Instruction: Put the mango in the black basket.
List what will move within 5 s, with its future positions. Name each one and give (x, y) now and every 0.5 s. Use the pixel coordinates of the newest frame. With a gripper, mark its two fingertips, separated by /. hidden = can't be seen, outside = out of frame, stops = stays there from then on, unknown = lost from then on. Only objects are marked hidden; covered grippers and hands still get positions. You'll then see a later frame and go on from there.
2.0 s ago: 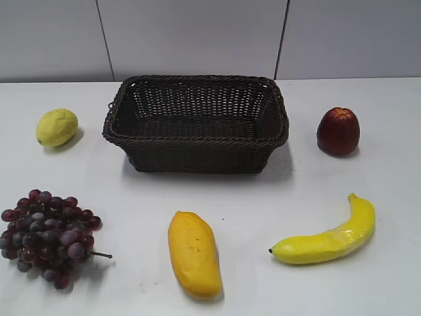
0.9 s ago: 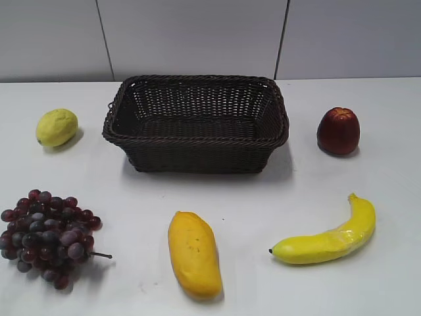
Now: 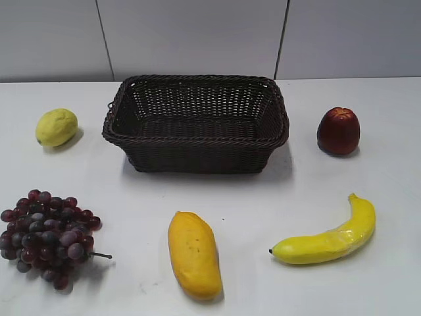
orange-yellow mango: (195, 255) (195, 255) (195, 255) (195, 255) (196, 254) (197, 251) (180, 155) (180, 84) (198, 65) (199, 104) (200, 125)
robot's right gripper: outside (316, 175)/(358, 164) (204, 250)/(244, 236) (172, 265)/(212, 249) (177, 278)/(216, 262) (180, 281)/(216, 266) (160, 201)/(197, 184) (179, 70)/(212, 54) (193, 84)/(221, 74) (190, 124)/(216, 115) (191, 128)/(223, 117)

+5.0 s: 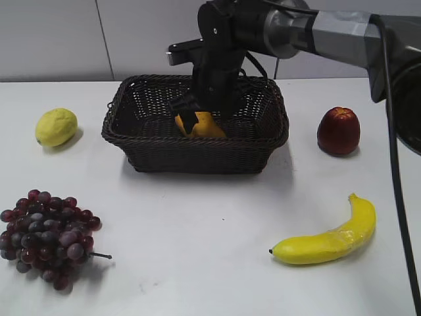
robot's right gripper: (191, 128)/(223, 117) (204, 71)/(239, 64) (277, 18)/(314, 16) (387, 35)/outside outside outside outside outside outside stops

